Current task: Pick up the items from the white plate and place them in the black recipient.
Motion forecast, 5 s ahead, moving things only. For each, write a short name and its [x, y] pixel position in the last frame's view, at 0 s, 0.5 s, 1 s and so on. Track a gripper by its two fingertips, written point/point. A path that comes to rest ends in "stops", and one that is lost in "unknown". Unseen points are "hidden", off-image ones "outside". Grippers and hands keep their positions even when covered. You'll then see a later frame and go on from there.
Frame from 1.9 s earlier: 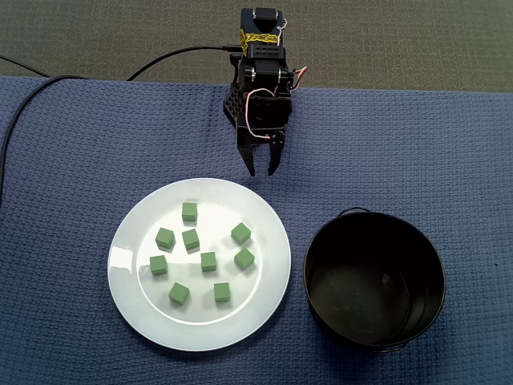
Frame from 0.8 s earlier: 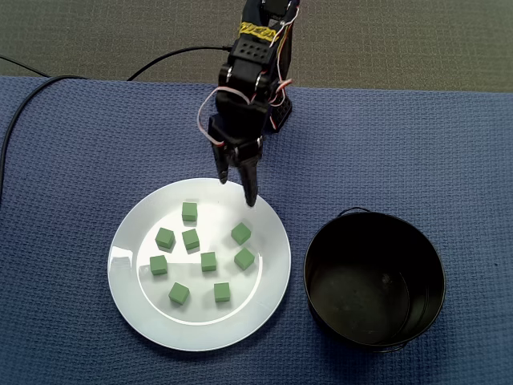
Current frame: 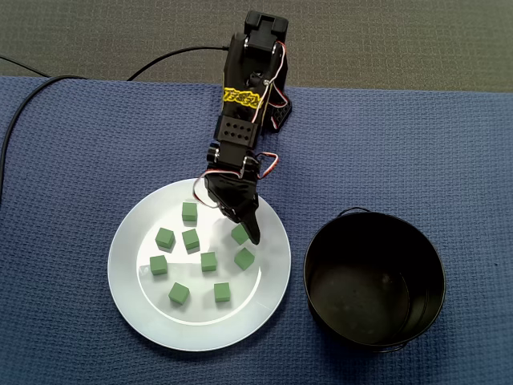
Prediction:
green cube: [241, 233] [240, 235] [233, 224] [226, 212] [257, 224] [312, 252] [367, 280] [378, 286] stops
green cube: [244, 258] [244, 258] [244, 258] [244, 258] [244, 258] [244, 258] [244, 258] [244, 258] [244, 258] [243, 258] [226, 236]
gripper: [225, 216]/[241, 241] [227, 229]/[237, 242] [230, 230]/[234, 235] [230, 225]/[231, 227] [248, 171]/[249, 172] [355, 258]/[358, 259] [290, 238]/[321, 262] [221, 219]/[245, 250] [222, 242]/[244, 271] [231, 252]/[242, 265] [232, 246]/[233, 248]

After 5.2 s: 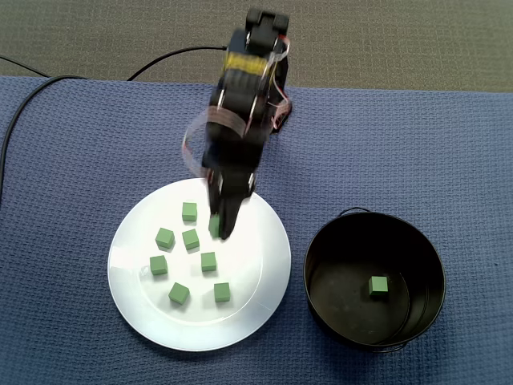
green cube: [218, 225] [342, 256] [355, 301] [341, 314] stops
green cube: [189, 212] [189, 212] [189, 212] [189, 212] [189, 212] [187, 212] [189, 210] [236, 208] [317, 240] [371, 297] [387, 311]
gripper: [215, 230]/[216, 232] [359, 245]/[362, 245] [333, 239]/[368, 248] [185, 179]/[222, 184] [163, 201]/[199, 209] [171, 214]/[197, 221] [178, 214]/[181, 215] [210, 194]/[211, 196] [340, 251]/[342, 252] [343, 273]/[374, 289] [195, 221]/[204, 254]

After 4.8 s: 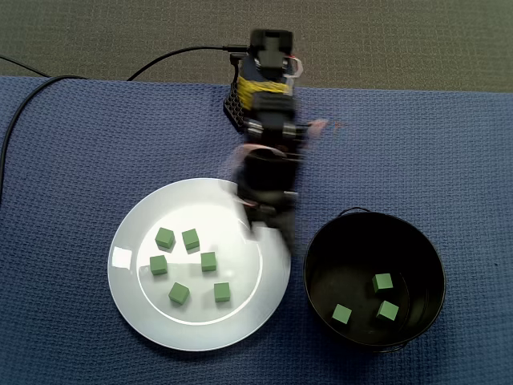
green cube: [191, 239] [191, 239] [191, 239] [191, 239] hidden hidden hidden hidden [363, 269] stops
gripper: [251, 240]/[273, 268] [184, 205]/[190, 239] [172, 212]/[177, 242] [176, 222]/[182, 249] [181, 228]/[184, 240] [188, 220]/[188, 222] [243, 179]/[244, 180] [357, 266]/[360, 266] [342, 253]/[374, 256] [183, 187]/[217, 200] [141, 202]/[173, 219]

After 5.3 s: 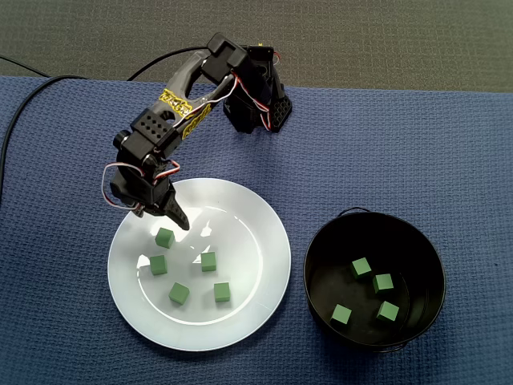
green cube: [164, 237] [164, 237] [163, 238] [166, 223] [249, 234] [327, 255] [365, 292] stops
gripper: [139, 218]/[169, 235] [141, 237]/[171, 252] [151, 243]/[157, 246] [159, 225]/[161, 227] [167, 212]/[169, 214] [333, 268]/[336, 268] [354, 293]/[367, 299] [246, 238]/[287, 241] [206, 255]/[246, 259] [192, 257]/[231, 262] [192, 265]/[227, 269]

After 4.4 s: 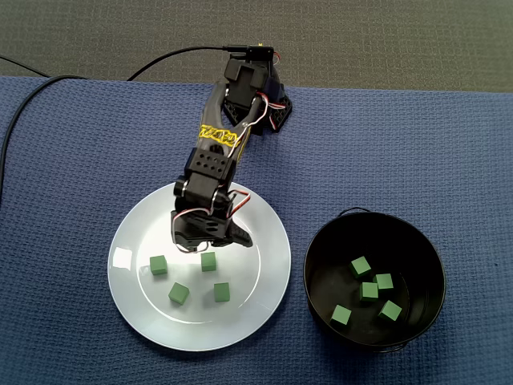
green cube: [208, 261] [209, 260] [209, 258] [209, 256] [266, 280] [323, 304] [380, 328] [378, 332] stops
gripper: [194, 256]/[233, 261] [192, 263]/[228, 268] [191, 269]/[203, 271] [200, 261]/[202, 262] [288, 236]/[289, 236] [391, 288]/[392, 289] [364, 279]/[387, 303] [218, 242]/[209, 279] [214, 261]/[212, 304] [220, 276]/[221, 301] [215, 277]/[215, 279]

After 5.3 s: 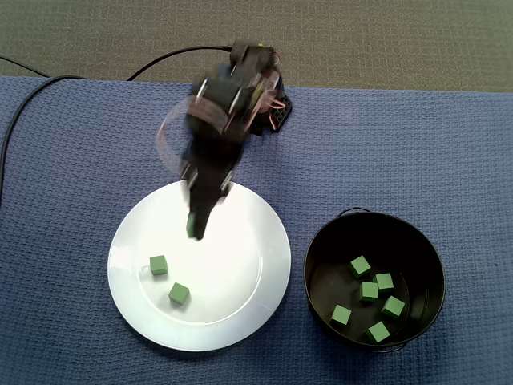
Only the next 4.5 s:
green cube: [195, 225] [363, 202] [368, 272] [350, 277] [343, 279] stops
green cube: [158, 265] [158, 265] [158, 265] [158, 265] [158, 265] [158, 265] [158, 265] [158, 265] [151, 264] [140, 244]
gripper: [192, 229]/[191, 230] [364, 220]/[368, 219] [366, 284]/[370, 283] [262, 223]/[313, 220] [134, 221]/[186, 232] [123, 253]/[169, 267] [126, 263]/[154, 273] [127, 271]/[148, 279] [132, 270]/[146, 275] [137, 260]/[139, 261]

